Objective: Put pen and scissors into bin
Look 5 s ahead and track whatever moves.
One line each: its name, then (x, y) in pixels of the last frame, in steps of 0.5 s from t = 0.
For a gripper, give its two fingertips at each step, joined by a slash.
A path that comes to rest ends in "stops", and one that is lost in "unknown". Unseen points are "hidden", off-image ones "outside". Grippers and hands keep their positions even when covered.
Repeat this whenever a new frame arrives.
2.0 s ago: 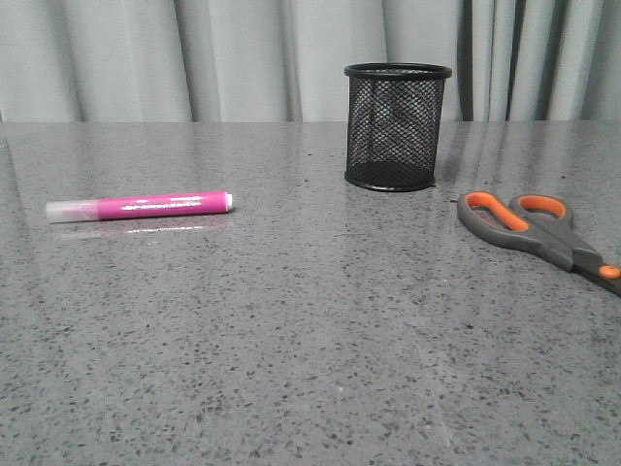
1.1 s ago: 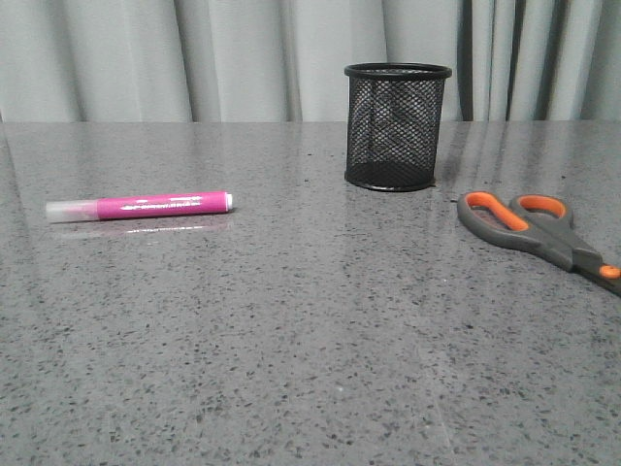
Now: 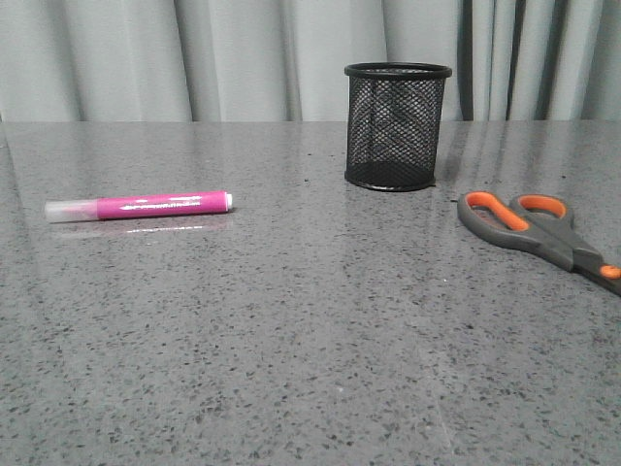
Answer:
pink marker pen: (139, 207) (139, 207) (139, 207) (139, 207) (139, 207) (139, 207) (139, 207) (139, 207) (138, 205) (154, 184) (262, 126)
robot's left gripper: outside outside outside outside (39, 86)/(43, 100) (177, 163)/(174, 183) (178, 199)/(173, 219) (172, 203)/(167, 218) (167, 210)/(160, 224) (169, 173)/(168, 177) outside

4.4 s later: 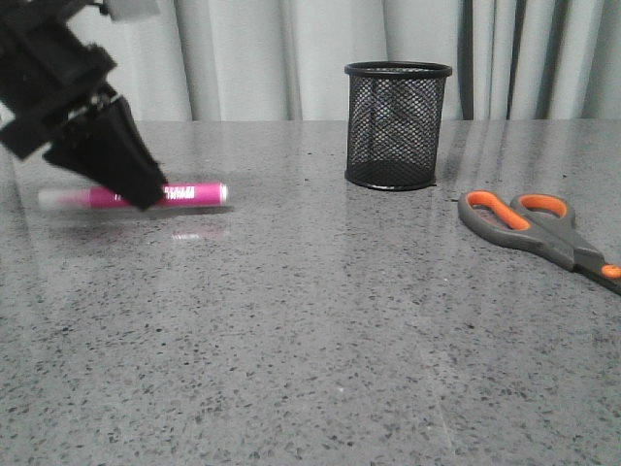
pink marker pen: (133, 196) (240, 138) (348, 80) (427, 49) (402, 110) stops
robot's left gripper: (160, 204)/(158, 209) outside outside (464, 28)/(473, 26) (445, 31)/(482, 24) outside outside outside outside stops
robot's right gripper: outside outside outside outside outside outside outside outside (574, 177)/(619, 169) (546, 223)/(608, 211) (523, 225)/(590, 215)

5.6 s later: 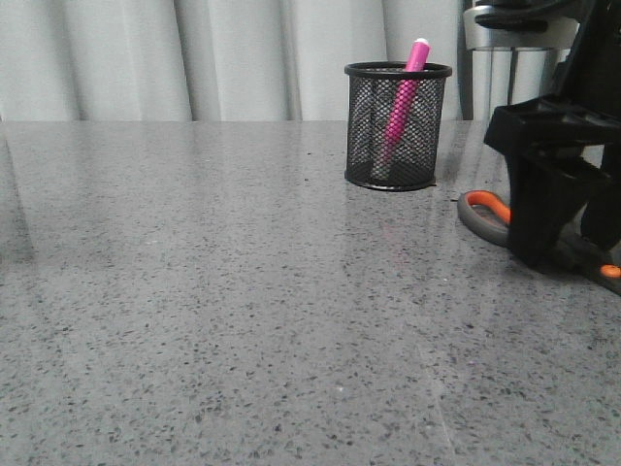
pink marker pen: (402, 110) (402, 110) (402, 110) (402, 110) (402, 110) (401, 110) (399, 109) (395, 108) (390, 106) stops
grey and orange scissors: (563, 246) (560, 181) (572, 31) hidden (397, 4) (399, 31) (397, 54) (386, 63) (374, 72) stops
robot's right gripper: (521, 263)/(583, 251) (543, 258)/(568, 252) (540, 10)/(568, 10) outside outside (384, 47)/(406, 45) (380, 41)/(415, 39) outside outside stops

